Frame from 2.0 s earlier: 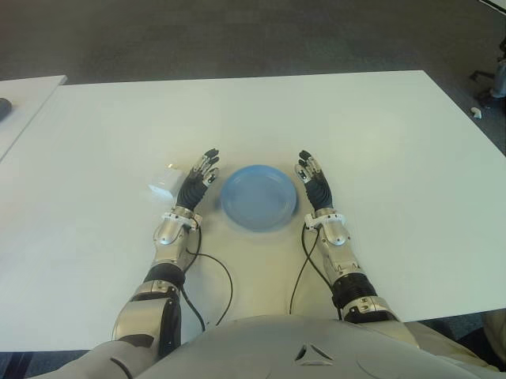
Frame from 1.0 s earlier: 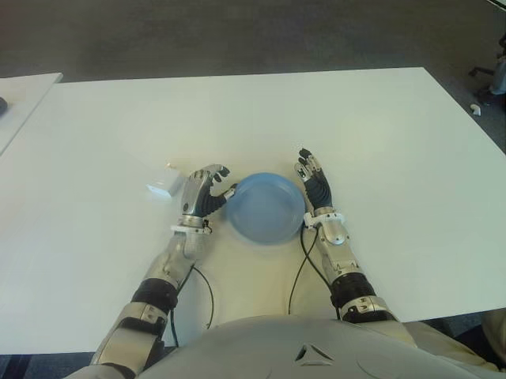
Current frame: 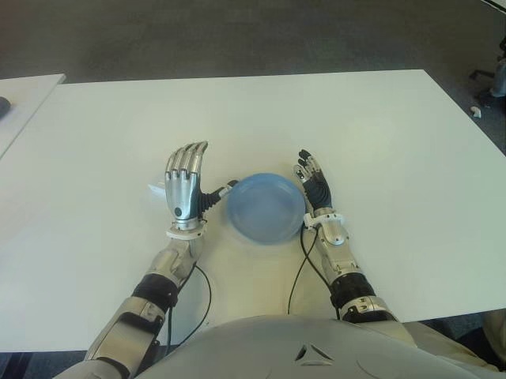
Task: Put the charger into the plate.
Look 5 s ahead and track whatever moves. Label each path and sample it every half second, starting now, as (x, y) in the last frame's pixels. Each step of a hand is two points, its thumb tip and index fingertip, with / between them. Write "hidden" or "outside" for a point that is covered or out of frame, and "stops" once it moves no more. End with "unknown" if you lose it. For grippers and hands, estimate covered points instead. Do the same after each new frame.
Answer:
left robot hand: (236, 182)/(206, 143) (227, 178)/(198, 137) (214, 173)/(187, 133) (201, 172)/(175, 135) (193, 172)/(163, 141) (193, 170)/(162, 144) (194, 169)/(161, 148) (192, 170)/(166, 153) (191, 171)/(168, 155) (191, 172)/(167, 154) (191, 173)/(164, 153)

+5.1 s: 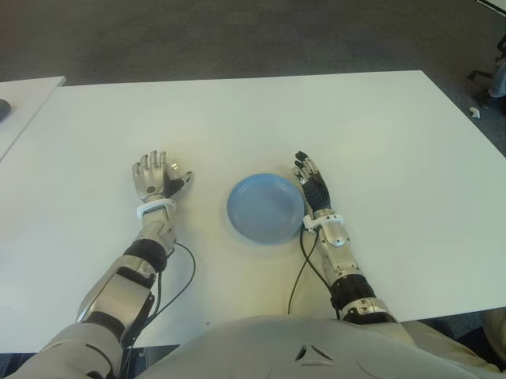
left robot hand: (191, 173)/(164, 152) (192, 172)/(167, 149) (194, 169)/(168, 146) (193, 168)/(167, 145) (191, 166)/(164, 145) (187, 165)/(159, 145) (181, 169)/(151, 147) (174, 179)/(144, 156) (171, 188)/(141, 164) (171, 193)/(142, 169) (174, 194)/(146, 170)

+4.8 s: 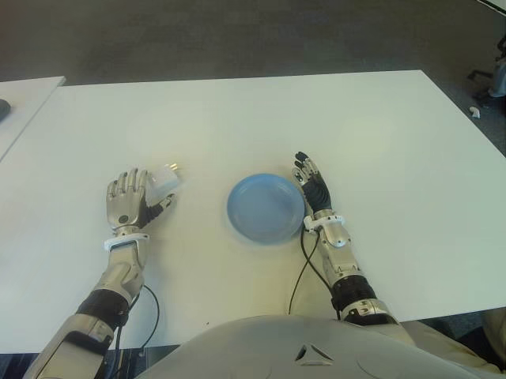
white charger: (164, 180) (164, 176) (166, 171) (167, 166) (168, 166) (168, 165) (173, 167) (177, 169) stops
left robot hand: (173, 195)/(145, 171) (177, 192)/(148, 167) (181, 187)/(150, 162) (184, 184)/(152, 157) (184, 182)/(153, 156) (184, 181)/(153, 155) (184, 181)/(157, 158) (184, 182)/(160, 160) (183, 182)/(161, 160) stops

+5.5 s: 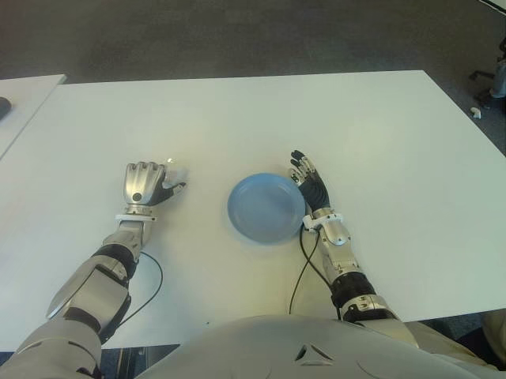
white charger: (172, 174) (161, 169) (157, 166) (157, 166) (157, 166) (157, 166) (157, 166) (157, 166) hidden (154, 167) (152, 167)
left robot hand: (185, 184)/(163, 167) (176, 181)/(165, 168) (179, 181)/(167, 168) (184, 182)/(171, 169) (200, 186)/(182, 176) (208, 190)/(187, 171) (208, 192)/(189, 156) (205, 191)/(186, 152) (197, 187)/(177, 152) (190, 186)/(169, 153) (185, 185)/(162, 153)

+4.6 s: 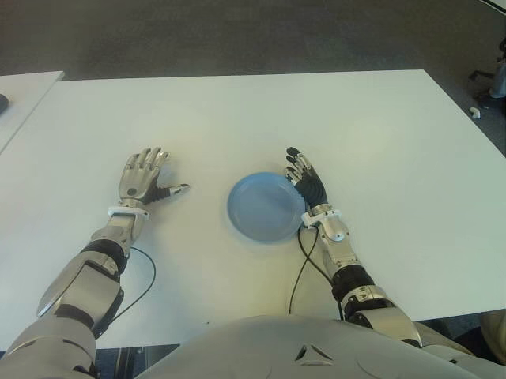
left robot hand: (188, 186)/(168, 153) (183, 185)/(161, 152) (181, 184)/(157, 153) (180, 184)/(155, 153) (178, 181)/(153, 150) (176, 176)/(150, 144) (177, 168)/(151, 134) (178, 162)/(152, 124) (175, 159)/(149, 120) (170, 163)/(143, 127) (166, 161)/(138, 129)

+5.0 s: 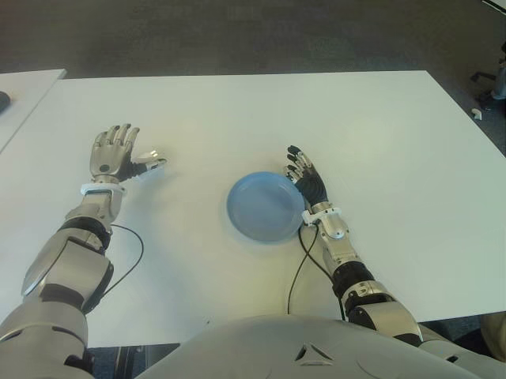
left robot hand: (166, 161)/(138, 129) (164, 161)/(135, 130) (168, 164)/(141, 135) (174, 167)/(148, 140) (178, 170)/(152, 145) (181, 173)/(156, 150) (183, 175)/(159, 153) (183, 175)/(159, 153) (181, 176)/(157, 153) (180, 174)/(153, 151) (180, 175)/(152, 159)

